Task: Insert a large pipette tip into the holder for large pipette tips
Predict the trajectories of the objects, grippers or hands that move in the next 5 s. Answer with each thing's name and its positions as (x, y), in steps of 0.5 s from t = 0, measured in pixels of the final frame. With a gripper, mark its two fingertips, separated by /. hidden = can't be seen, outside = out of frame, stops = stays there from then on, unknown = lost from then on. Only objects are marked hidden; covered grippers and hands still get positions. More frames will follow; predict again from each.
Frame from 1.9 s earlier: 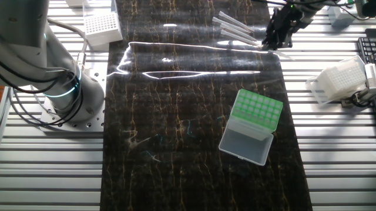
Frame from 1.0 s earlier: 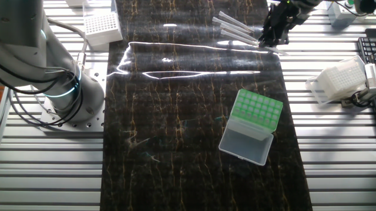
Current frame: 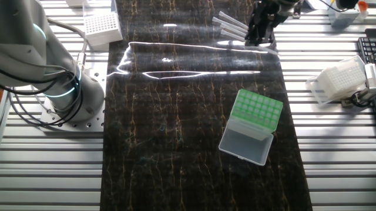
large clear pipette tip: (261, 49) (261, 54) (260, 60) (260, 66) (254, 70) (248, 75) (246, 82) (244, 86) (242, 91) (242, 94) (244, 98)
gripper: (247, 42)/(247, 45) (248, 45)/(248, 48) (246, 51)/(247, 54) (247, 58)/(247, 62) (241, 63)/(242, 66) (234, 67)/(235, 70) (232, 74)/(232, 78) (230, 79)/(231, 83) (229, 85)/(230, 88) (229, 88)/(230, 91) (231, 92)/(232, 96)

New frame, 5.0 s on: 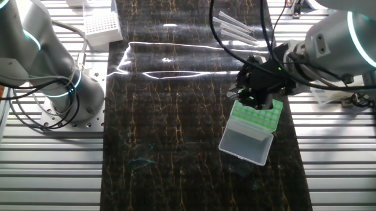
large clear pipette tip: (244, 98) (243, 102) (245, 102) (253, 99) (259, 95) (265, 90) (263, 94) (260, 98) stops
gripper: (231, 92)/(232, 96) (231, 95)/(232, 99) (235, 94)/(236, 98) (250, 90)/(251, 94) (261, 84)/(262, 88) (276, 76)/(276, 79) (276, 77)/(277, 81) (275, 68)/(282, 89) (274, 63)/(284, 93) (275, 63)/(284, 92) (278, 56)/(286, 84)

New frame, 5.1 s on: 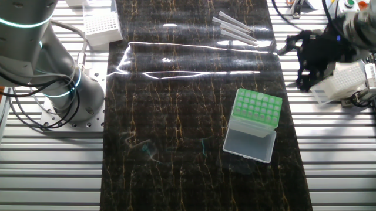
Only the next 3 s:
gripper: (278, 56)/(286, 84) (281, 40)/(286, 67) (279, 32)/(282, 58) (273, 22)/(275, 42) (269, 25)/(270, 36) (270, 30)/(270, 31) (269, 31)/(269, 31)

